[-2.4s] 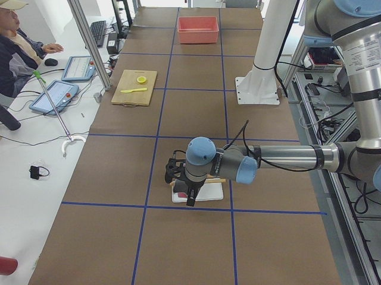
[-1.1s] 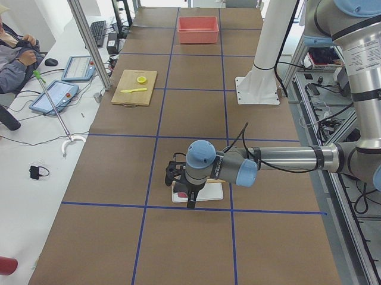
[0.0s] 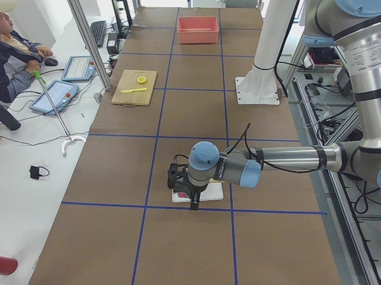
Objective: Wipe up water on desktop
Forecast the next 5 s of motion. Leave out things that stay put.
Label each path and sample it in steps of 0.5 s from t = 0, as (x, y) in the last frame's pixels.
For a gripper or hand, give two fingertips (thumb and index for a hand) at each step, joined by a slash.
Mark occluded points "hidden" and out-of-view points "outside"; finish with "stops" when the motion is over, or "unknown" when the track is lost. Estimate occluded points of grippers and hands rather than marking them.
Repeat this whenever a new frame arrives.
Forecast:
dark grey and pink cloth: (188, 186) (188, 186) (188, 186) (188, 186) (188, 186) (188, 186) (188, 186) (188, 186) (188, 186) (188, 183) (189, 176)
hand on the left: (36, 62)/(40, 66) (34, 62)/(38, 65) (35, 63)/(39, 67) (37, 64)/(41, 69) (38, 65)/(42, 70) (38, 65)/(42, 70) (39, 65)/(42, 71) (39, 66)/(42, 71) (36, 66)/(39, 71) (26, 67)/(29, 71) (15, 85)/(19, 89)
robot's left gripper: (193, 205)/(195, 184) (193, 204)/(195, 183) (191, 202)/(194, 182) (189, 201)/(190, 180) (186, 196)/(185, 176) (187, 192)/(187, 174) (189, 191)/(188, 174) (188, 190)/(188, 175) (189, 185)/(188, 178) (189, 180)/(189, 177) (191, 171)/(191, 170)

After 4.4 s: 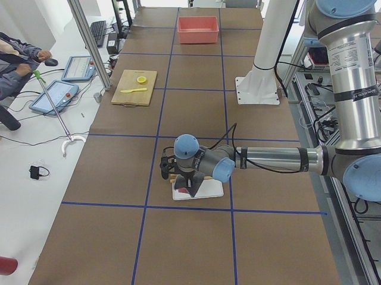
dark grey and pink cloth: (188, 183) (189, 177) (186, 160) (180, 137) (175, 113) (180, 95) (185, 77) (188, 66) (188, 65) (188, 62) (191, 61)
hand on the left: (27, 65)/(31, 69) (17, 82)/(21, 86) outside outside outside outside outside outside outside outside outside
hand on the right: (45, 59)/(50, 57) (44, 60)/(50, 58) (41, 61)/(47, 60) (37, 63)/(42, 64) (32, 64)/(37, 67) (32, 64)/(37, 68) (32, 65)/(37, 68) (32, 65)/(37, 68) (32, 65)/(37, 68) (33, 65)/(37, 68) (35, 63)/(40, 64)
robot's left gripper: (189, 181)/(189, 177) (191, 172)/(191, 171) (189, 162)/(189, 161) (182, 145)/(182, 145) (173, 107)/(173, 106) (179, 79)/(178, 78) (185, 66)/(185, 66) (187, 60)/(187, 60) (187, 58)/(187, 57) (187, 56)/(187, 56) (190, 53)/(189, 53)
robot's right gripper: (193, 6)/(191, 3) (192, 6)/(190, 3) (192, 6)/(190, 3) (189, 7)/(187, 4) (185, 13)/(183, 9) (183, 26)/(180, 21) (186, 36)/(181, 32) (191, 44)/(184, 40) (196, 51)/(189, 46) (200, 56)/(193, 50) (201, 57)/(194, 50)

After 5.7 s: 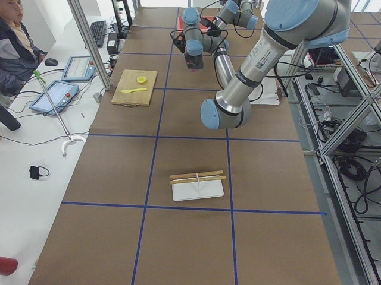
dark grey and pink cloth: (194, 60) (194, 60) (198, 59) (201, 57) (202, 55) (203, 54) (204, 59) (205, 64) (206, 67) (207, 63) (207, 60)
hand on the right: (39, 61)/(43, 59) (24, 67)/(29, 70) (13, 70)/(19, 75) (9, 71)/(14, 76) stops
robot's left gripper: (192, 51)/(192, 51) (193, 52)/(191, 49) (193, 56)/(184, 45) (188, 66)/(179, 55) (185, 78)/(176, 65) (181, 89)/(173, 76) (181, 93)/(174, 79) (179, 102)/(174, 88) (176, 126)/(175, 110) (171, 149)/(173, 131) (167, 158)/(170, 141)
robot's right gripper: (198, 55)/(197, 54) (198, 54)/(198, 54) (199, 50)/(199, 50) (197, 41)/(197, 41) (199, 42)/(199, 42) (204, 51)/(204, 51) (207, 64)/(207, 63) (207, 73)/(207, 73) (207, 58)/(207, 58) (207, 47)/(207, 47) (209, 56)/(209, 56)

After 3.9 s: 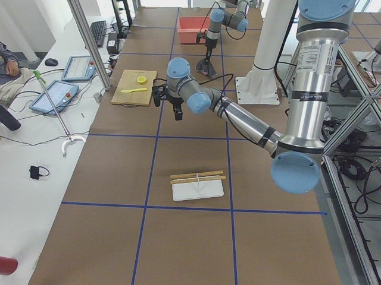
dark grey and pink cloth: (206, 68) (206, 64) (207, 61) (210, 68) (213, 80) (209, 62) (204, 45) (200, 28) (198, 17) (197, 15) (197, 26)
hand on the left: outside outside outside outside outside outside outside (9, 44)/(17, 51) (14, 44)/(21, 48) (20, 45)/(26, 49) (28, 48)/(34, 54)
hand on the right: (8, 71)/(14, 76) (8, 70)/(13, 75) (7, 70)/(12, 75) (8, 71)/(14, 75) (11, 71)/(16, 76) (9, 56)/(11, 61) (7, 41)/(6, 46) (7, 29)/(4, 34) (16, 37)/(18, 43) (25, 47)/(30, 52) (33, 57)/(38, 60)
robot's left gripper: (178, 118)/(174, 102) (173, 143)/(174, 126) (167, 156)/(170, 138) (166, 167)/(170, 149) (169, 173)/(173, 154) (168, 173)/(172, 155) (168, 173)/(172, 154) (166, 169)/(171, 151) (170, 172)/(174, 154) (176, 178)/(180, 160) (179, 180)/(182, 161)
robot's right gripper: (207, 64)/(207, 64) (207, 49)/(207, 48) (208, 52)/(207, 51) (213, 68)/(213, 67) (214, 76)/(214, 76) (211, 62)/(211, 62) (206, 41)/(206, 41) (200, 22)/(200, 21) (198, 8)/(198, 7) (198, 7)/(198, 7) (198, 12)/(197, 9)

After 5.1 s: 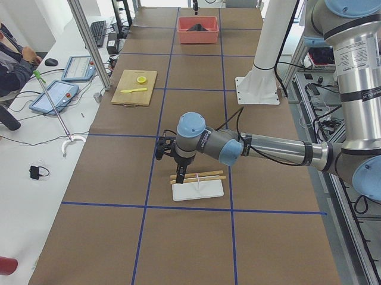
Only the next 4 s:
robot's left gripper: (179, 180)/(183, 161) (184, 188)/(188, 169) (184, 207)/(190, 187) (187, 212)/(191, 191) (182, 206)/(186, 185) stops

